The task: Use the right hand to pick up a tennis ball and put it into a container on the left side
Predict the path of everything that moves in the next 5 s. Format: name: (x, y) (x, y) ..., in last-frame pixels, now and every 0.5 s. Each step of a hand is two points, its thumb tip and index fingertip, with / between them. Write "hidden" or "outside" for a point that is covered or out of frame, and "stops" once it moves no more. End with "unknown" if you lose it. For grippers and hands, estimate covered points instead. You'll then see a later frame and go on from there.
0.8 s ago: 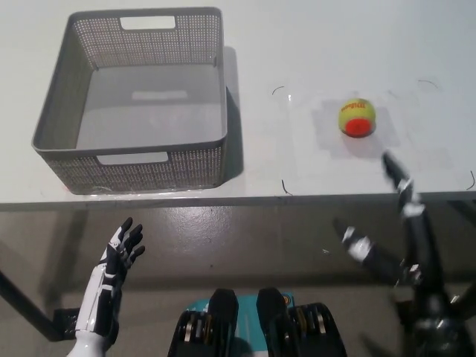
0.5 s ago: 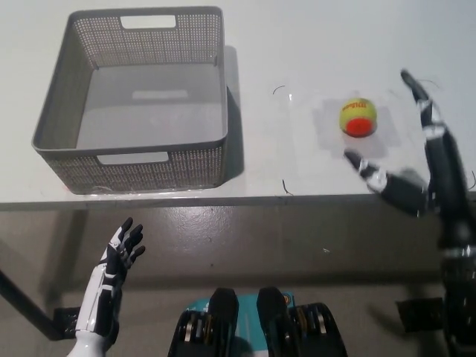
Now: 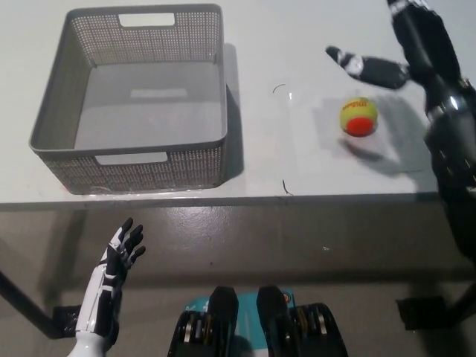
yellow and orange tennis ball: (359, 117) (359, 117) (359, 117) (359, 117) (361, 117) (360, 116) (368, 112) (377, 98) (364, 27) hidden hidden
left robot hand: (109, 245)/(131, 219) (110, 245)/(132, 219) (110, 245)/(131, 218) (109, 245)/(131, 218) (109, 245)/(130, 218) (108, 243)/(130, 217) (108, 239)/(129, 212) (105, 233)/(126, 206) (102, 231)/(123, 204) (101, 232)/(122, 206) (106, 234)/(127, 207)
right robot hand: (329, 50)/(377, 0) (326, 47)/(356, 0) (335, 78)/(361, 37) (347, 103)/(371, 74) (339, 119)/(365, 87) (336, 123)/(358, 93) (349, 118)/(364, 87) (359, 98)/(374, 78) (351, 24)/(378, 15) (289, 1)/(320, 0) (184, 4)/(207, 0)

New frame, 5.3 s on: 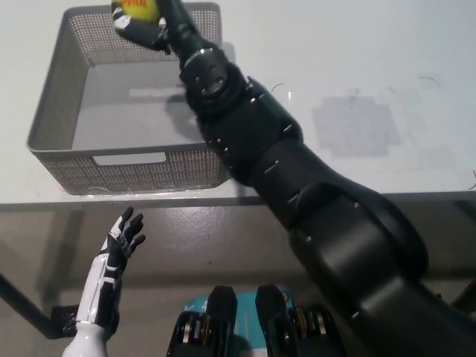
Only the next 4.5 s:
yellow and orange tennis ball: (138, 5) (138, 42) (172, 96) (198, 110) stops
left robot hand: (110, 235)/(131, 208) (109, 232)/(131, 206) (111, 225)/(133, 199) (113, 223)/(134, 197) (113, 224)/(135, 198) (114, 225)/(136, 200) (115, 226)/(137, 202) (120, 231)/(143, 208) (123, 243)/(145, 221) (125, 249)/(147, 228)
right robot hand: (116, 7)/(133, 0) (118, 46)/(129, 14) (116, 74)/(137, 21) (115, 46)/(147, 9) (161, 27)/(199, 3) (257, 114)/(297, 44) (318, 258)/(362, 193) (316, 289)/(357, 225) (315, 285)/(356, 220) (318, 283)/(356, 218)

